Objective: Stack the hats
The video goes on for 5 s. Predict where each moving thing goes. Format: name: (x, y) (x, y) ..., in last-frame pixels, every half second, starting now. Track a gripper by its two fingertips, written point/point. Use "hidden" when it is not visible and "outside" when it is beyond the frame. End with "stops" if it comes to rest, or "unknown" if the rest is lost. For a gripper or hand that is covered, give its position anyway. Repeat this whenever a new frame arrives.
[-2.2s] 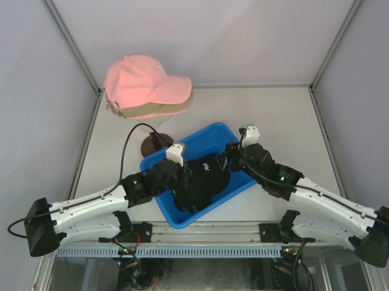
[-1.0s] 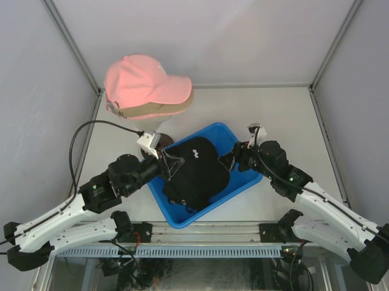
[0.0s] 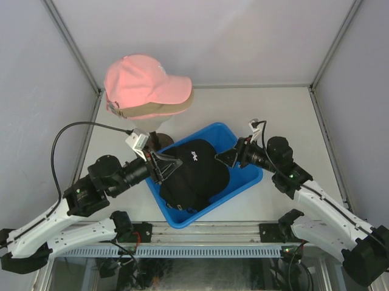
black cap with white NY logo: (193, 173) (191, 176) (193, 178) (185, 177) (185, 181) (180, 188) (177, 185) (174, 183) (166, 171) (145, 145) (126, 127)
robot's left gripper: (179, 159)/(181, 160) (179, 162)/(180, 163) (181, 161)/(183, 163) (173, 159)/(175, 161) (183, 165)/(185, 167) (187, 171)/(188, 174) (182, 167)/(183, 171) (187, 169)/(186, 173) (150, 144)/(152, 147) (144, 117)/(146, 120) (96, 87)/(99, 91)
robot's right gripper: (216, 155)/(223, 153) (210, 158)/(215, 154) (205, 163)/(206, 156) (206, 167)/(206, 156) (203, 171)/(203, 161) (194, 177)/(197, 169) (195, 172)/(196, 163) (193, 175)/(193, 165) (196, 171)/(195, 159) (181, 142)/(181, 129) (182, 129)/(189, 122)

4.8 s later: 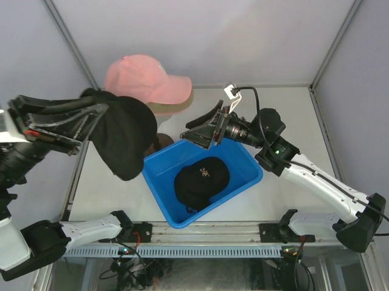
black cap with white NY logo: (122, 131) (137, 119) (147, 120) (153, 132) (151, 135) (148, 134) (155, 119) (152, 101) (135, 89) (125, 81) (119, 81)
robot's left gripper: (106, 96)/(109, 100) (120, 75)/(123, 79) (145, 92)/(147, 96) (156, 98)/(157, 103) (149, 100)/(150, 105) (149, 103)/(149, 108) (144, 93)/(145, 97) (135, 78)/(137, 81) (104, 75)/(108, 77) (89, 72)/(93, 73) (87, 54)/(95, 57)
robot's right gripper: (180, 135)/(185, 125) (182, 124)/(186, 121) (193, 125)/(193, 114) (184, 134)/(179, 117) (173, 149)/(165, 131) (171, 147)/(164, 128) (178, 128)/(174, 112) (168, 92)/(165, 75) (153, 84)/(149, 65) (142, 76)/(138, 58) (144, 65)/(143, 51)

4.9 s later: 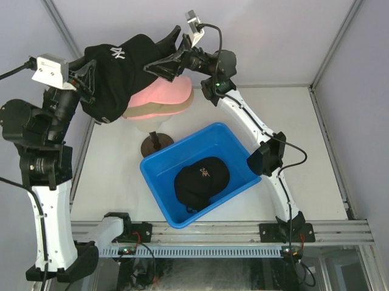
black cap with white NY logo: (119, 74) (122, 136) (120, 187) (120, 188) (121, 189) (122, 189) (122, 189) (122, 189) (122, 189) (122, 181) (107, 175)
robot's left gripper: (88, 56)/(94, 58) (82, 41)/(96, 45) (82, 62)/(97, 63) (93, 115)/(102, 111) (116, 153)/(122, 151) (117, 175)/(125, 169) (107, 190)/(109, 180) (110, 191)/(111, 178) (121, 183)/(123, 172) (130, 180)/(130, 180) (112, 180)/(112, 180)
robot's right gripper: (144, 66)/(142, 52) (145, 61)/(145, 48) (152, 69)/(152, 59) (180, 90)/(182, 84) (189, 103)/(195, 103) (196, 111)/(204, 111) (201, 109)/(208, 111) (204, 108)/(211, 110) (206, 106)/(213, 108) (206, 106)/(213, 108) (206, 117)/(206, 117)

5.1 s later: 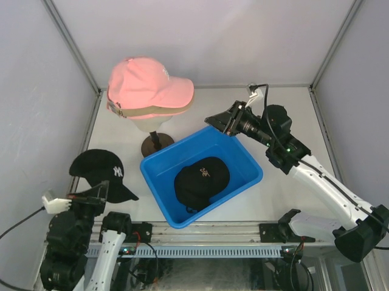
black cap with white NY logo: (101, 174) (79, 150) (59, 132) (56, 132) (55, 132) (58, 132) (71, 132) (77, 117) (83, 74) (112, 49) (126, 48)
robot's left gripper: (106, 181)/(106, 181) (86, 160)/(86, 160) (77, 153)/(77, 153) (76, 157)/(76, 157) (75, 158)/(75, 158) (74, 152)/(74, 152) (77, 147)/(78, 149) (72, 144)/(74, 147) (71, 141)/(73, 142) (68, 141)/(71, 142) (66, 142)/(68, 141)
robot's right gripper: (205, 120)/(208, 120) (188, 149)/(190, 150) (151, 167)/(151, 173) (129, 160)/(125, 168) (112, 162)/(110, 170) (107, 164)/(107, 164) (116, 153)/(116, 153) (124, 131)/(124, 131) (135, 90)/(135, 90) (153, 69)/(153, 69) (165, 72)/(165, 72)

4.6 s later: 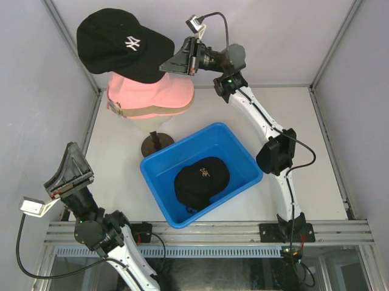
black cap with white NY logo: (122, 45) (127, 48) (127, 56) (123, 64) (119, 70) (119, 73) (120, 74) (123, 72) (128, 63) (131, 55) (133, 55)
robot's left gripper: (68, 141)/(70, 141) (64, 141)/(67, 140) (63, 121)/(65, 119) (88, 100)/(95, 99) (94, 95)/(105, 94) (80, 95)/(93, 94) (88, 89)/(88, 89) (86, 91)/(86, 91) (91, 88)/(91, 88) (94, 80)/(94, 80) (97, 78)/(97, 78)
robot's right gripper: (160, 67)/(159, 67) (164, 75)/(164, 74) (162, 83)/(162, 83) (166, 87)/(165, 86) (160, 96)/(159, 96) (158, 98)/(158, 98) (158, 98)/(158, 98) (164, 92)/(164, 92) (170, 80)/(170, 79) (173, 71)/(173, 70) (173, 70)/(173, 70)

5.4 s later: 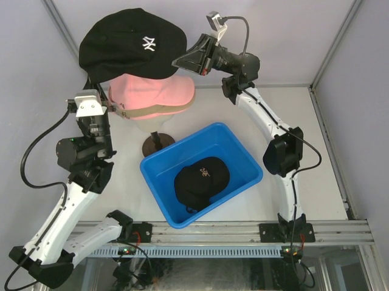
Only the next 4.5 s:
black cap with white NY logo: (131, 45) (132, 45) (137, 51) (136, 56) (136, 56) (137, 56) (138, 54) (137, 52) (139, 52) (145, 53)
robot's left gripper: (92, 72)/(92, 72) (92, 69)/(92, 69) (92, 74)/(92, 74) (92, 76)/(92, 76) (90, 76)/(90, 76) (87, 72)/(87, 72) (91, 68)/(91, 68) (90, 65)/(90, 65) (90, 63)/(90, 63) (94, 65)/(94, 65)
robot's right gripper: (173, 61)/(173, 60) (172, 63)/(172, 63) (175, 69)/(175, 68) (175, 71)/(175, 71) (176, 71)/(176, 71) (175, 71)/(175, 71) (182, 69)/(182, 69) (176, 65)/(176, 65) (175, 67)/(175, 67) (180, 69)/(180, 69)

